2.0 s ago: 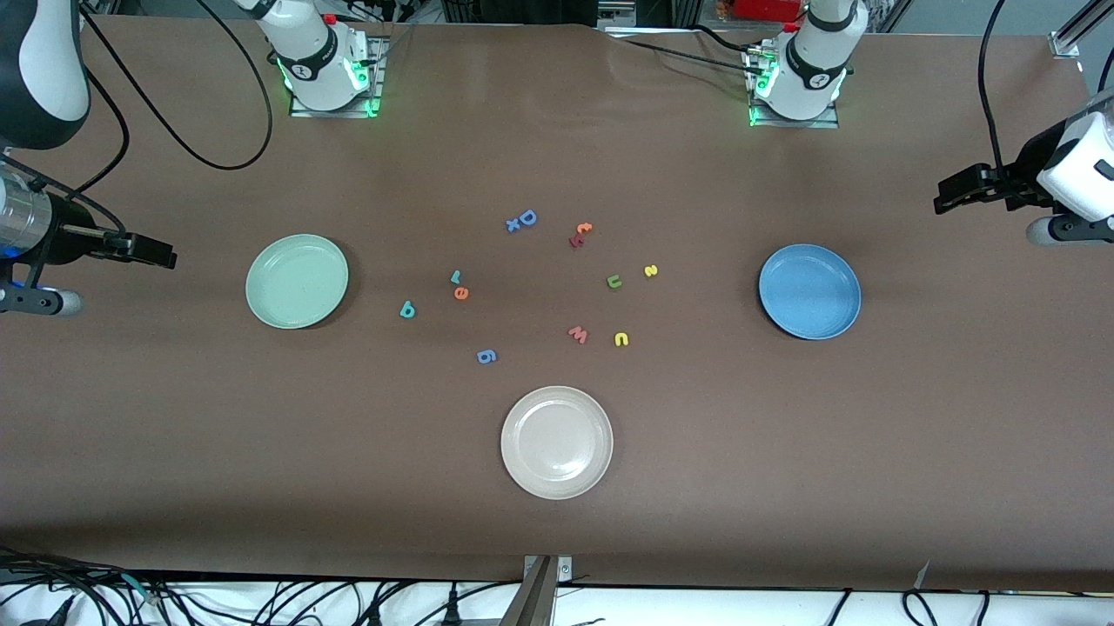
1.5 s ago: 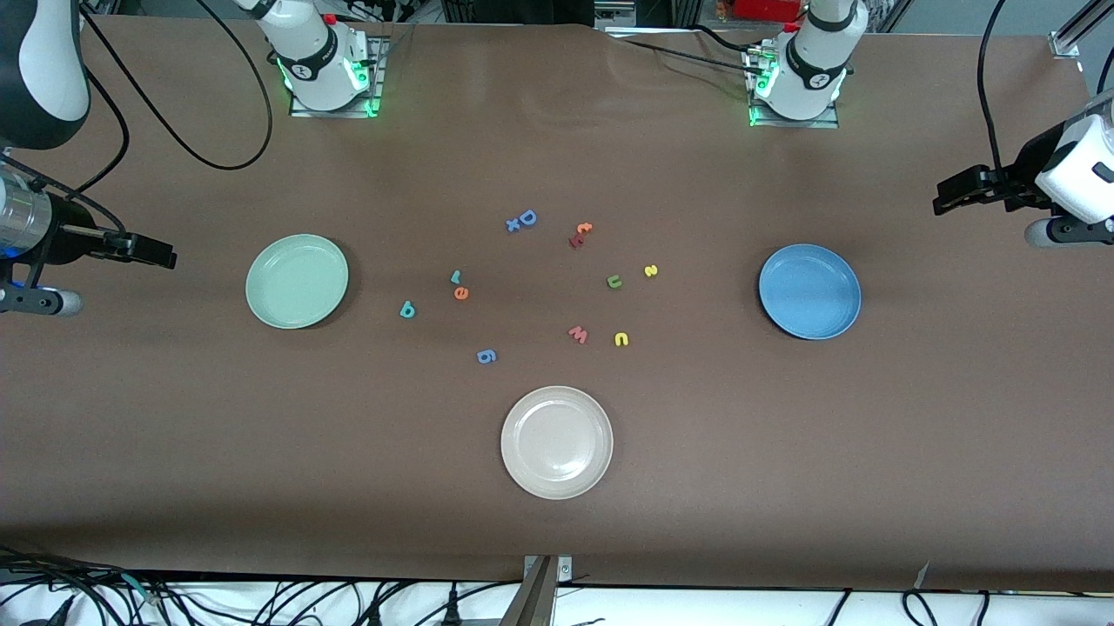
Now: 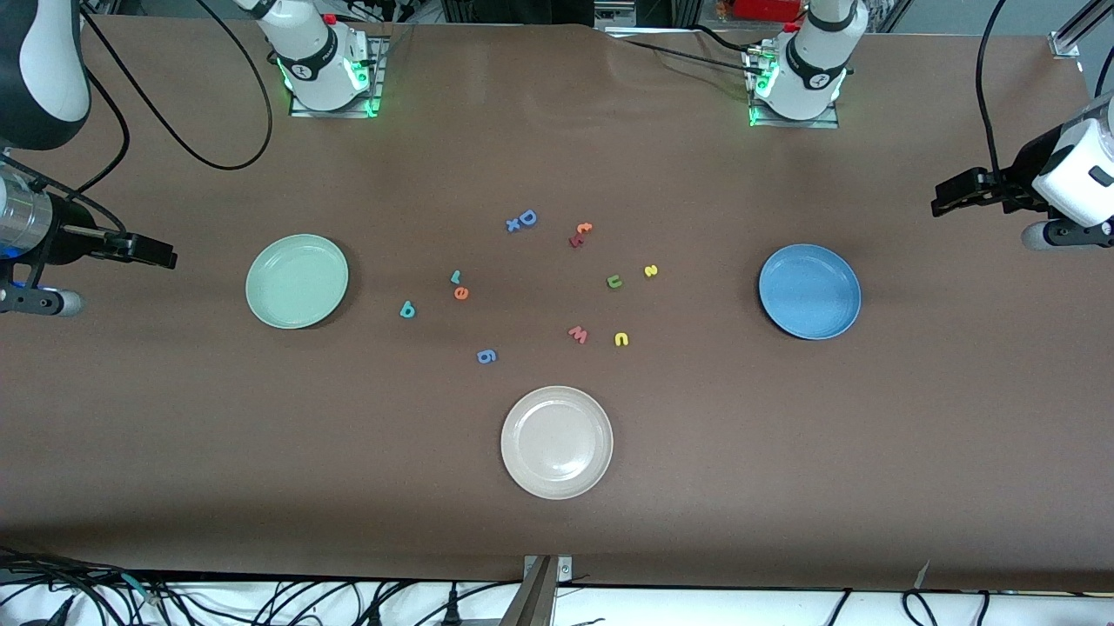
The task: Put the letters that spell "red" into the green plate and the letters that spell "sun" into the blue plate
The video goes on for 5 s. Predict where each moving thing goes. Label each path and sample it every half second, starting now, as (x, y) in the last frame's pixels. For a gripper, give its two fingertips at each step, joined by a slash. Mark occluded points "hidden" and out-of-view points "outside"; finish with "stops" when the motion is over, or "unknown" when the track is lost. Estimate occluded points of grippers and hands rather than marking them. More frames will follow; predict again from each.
robot's left gripper: (935, 209)/(1001, 206) (935, 209)/(1001, 206) (935, 210)/(1000, 207) (934, 210)/(1000, 207) (928, 216)/(993, 214) (873, 238)/(934, 236) (781, 258)/(834, 255) (692, 245)/(739, 244) (642, 252)/(686, 252) (631, 267)/(674, 267) (629, 264)/(671, 264)
robot's right gripper: (109, 253)/(172, 262) (151, 262)/(211, 270) (250, 288)/(307, 296) (312, 298)/(364, 306) (348, 302)/(395, 308) (376, 306)/(420, 310) (379, 310)/(422, 316) (386, 311)/(424, 318) (398, 316)/(417, 319) (401, 316)/(414, 318) (393, 309)/(406, 311)

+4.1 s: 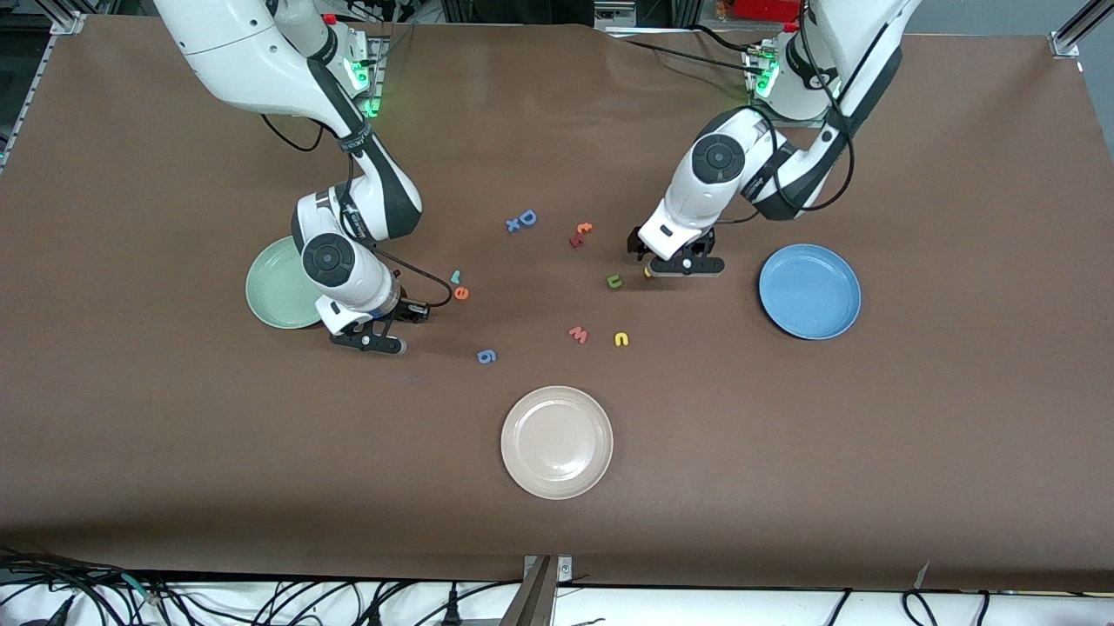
yellow letter s: (651, 270) hidden hidden hidden hidden hidden hidden hidden hidden hidden (806, 299)
robot's left gripper: (640, 256)/(684, 256) (630, 267)/(673, 267) (629, 263)/(671, 264) (631, 264)/(672, 265) (635, 265)/(666, 265) (639, 266)/(663, 266) (643, 267)/(660, 266) (646, 267)/(659, 267) (669, 275)/(682, 274) (722, 293)/(736, 292) (790, 292)/(805, 292)
robot's right gripper: (400, 316)/(415, 319) (401, 316)/(414, 318) (388, 308)/(402, 311) (316, 307)/(330, 309) (247, 299)/(261, 299) (267, 289)/(280, 290) (266, 286)/(280, 286) (239, 290)/(284, 290) (297, 279)/(345, 286) (366, 275)/(412, 286) (428, 272)/(471, 281)

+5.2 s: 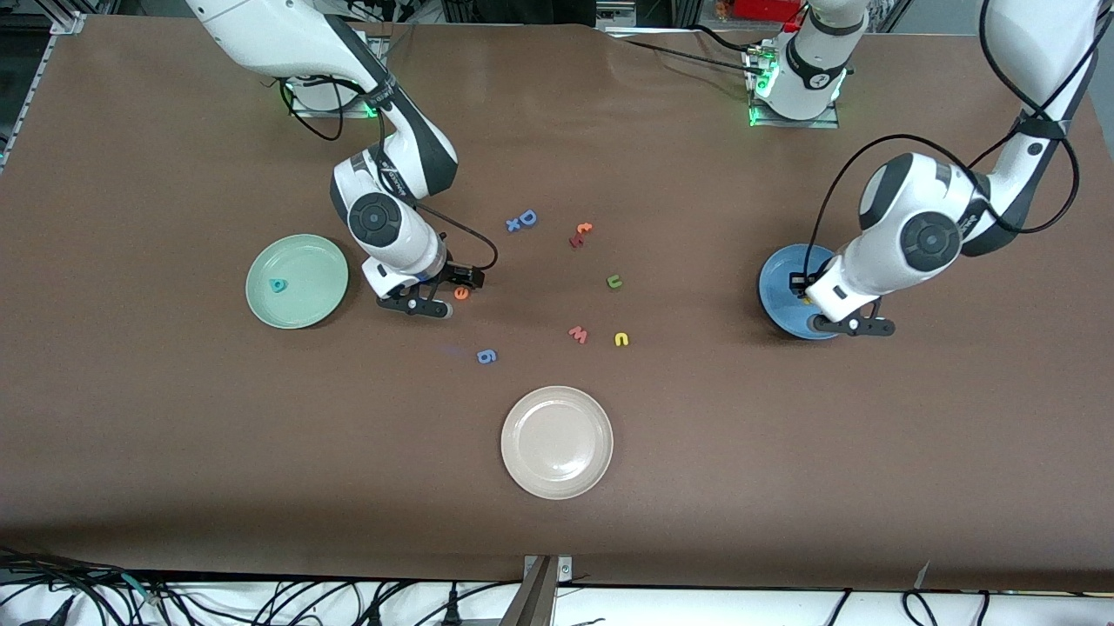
robot's left gripper: (801, 293)/(815, 294) (808, 291)/(822, 292) (793, 291)/(837, 293) (742, 297)/(789, 293) (671, 309)/(717, 300) (620, 334)/(664, 322) (611, 351)/(654, 339) (606, 351)/(649, 345) (601, 343)/(644, 341) (602, 339)/(633, 338) (608, 339)/(626, 339)
robot's right gripper: (430, 277)/(472, 284) (432, 276)/(471, 283) (435, 276)/(469, 281) (444, 278)/(463, 281) (451, 279)/(458, 280) (427, 272)/(435, 274) (335, 281)/(344, 282) (295, 278)/(304, 278) (293, 277)/(308, 278) (293, 281)/(339, 284) (361, 276)/(407, 281)

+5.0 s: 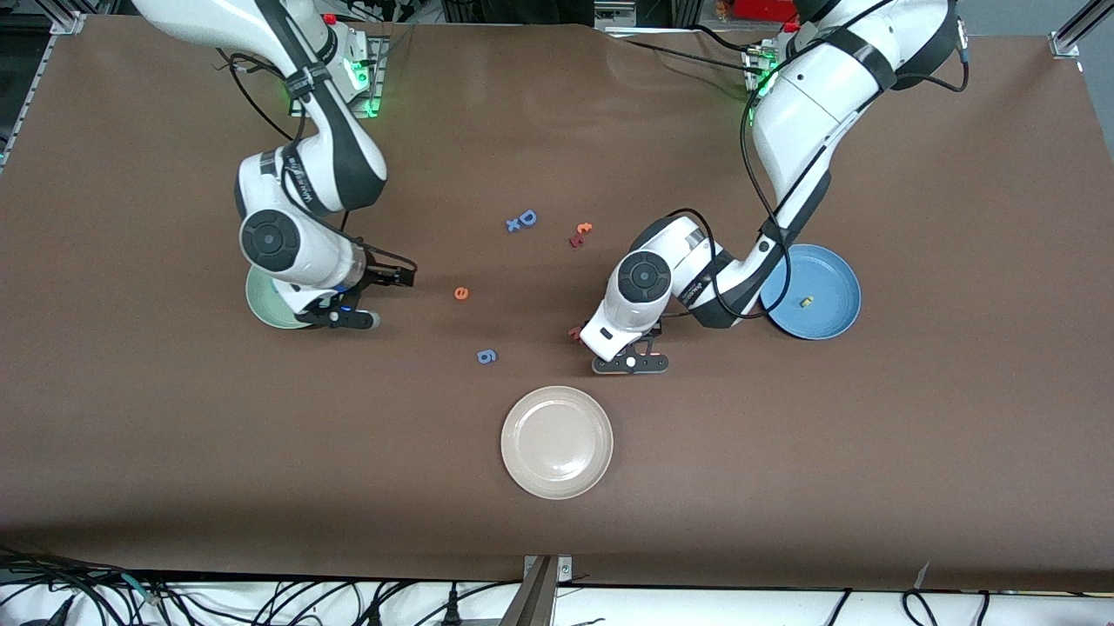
robot's left gripper: (608, 339)/(626, 339) (615, 339)/(628, 339) (688, 328)/(702, 328) (766, 318)/(780, 319) (781, 300)/(795, 301) (782, 282)/(795, 282) (794, 277)/(810, 278) (775, 275)/(820, 279) (672, 265)/(718, 263) (609, 267)/(652, 258) (595, 273)/(635, 260)
robot's right gripper: (357, 276)/(403, 281) (414, 284)/(458, 290) (431, 291)/(471, 299) (447, 288)/(485, 295) (444, 291)/(479, 296) (457, 294)/(470, 296) (434, 292)/(447, 295) (345, 274)/(360, 277) (308, 256)/(322, 258) (307, 256)/(321, 258) (283, 260)/(324, 266)

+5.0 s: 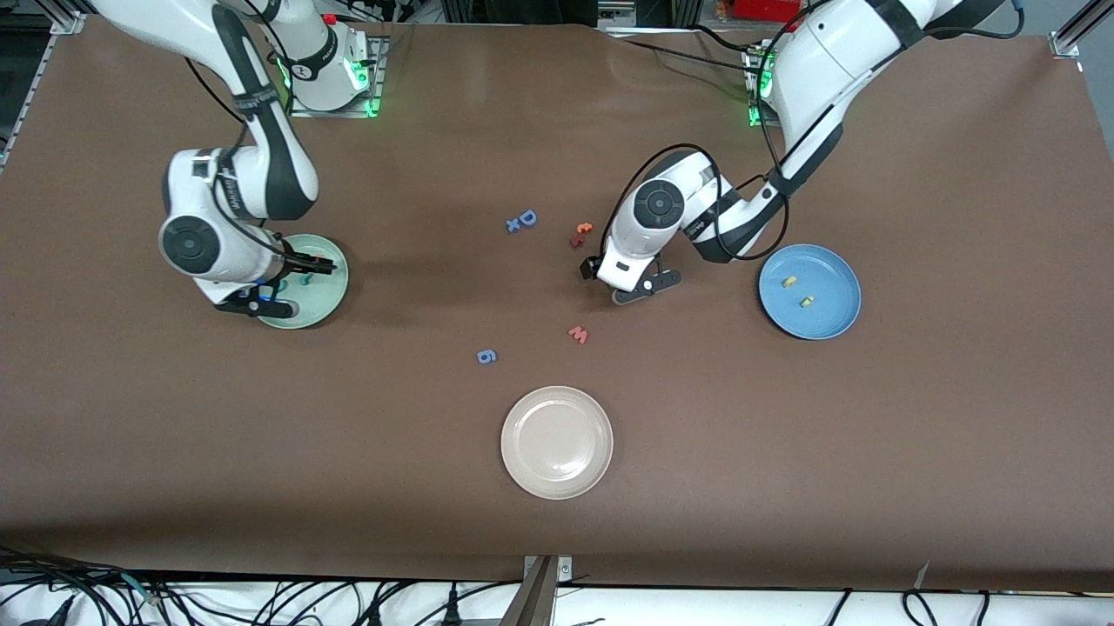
robot's left gripper: (594, 274)/(633, 260) (592, 281)/(628, 268) (599, 280)/(617, 273) (601, 280)/(615, 275) (602, 280)/(615, 275) (603, 279)/(614, 276) (615, 283)/(626, 279) (657, 291)/(669, 287) (730, 299)/(743, 296) (796, 304)/(810, 303) (813, 297)/(841, 296)
robot's right gripper: (277, 260)/(321, 266) (207, 254)/(264, 263) (165, 242)/(229, 251) (154, 242)/(218, 252) (134, 249)/(198, 259) (122, 252)/(185, 260) (123, 254)/(187, 261) (118, 254)/(182, 262) (100, 249)/(165, 258) (126, 266)/(189, 273) (128, 268)/(192, 274)

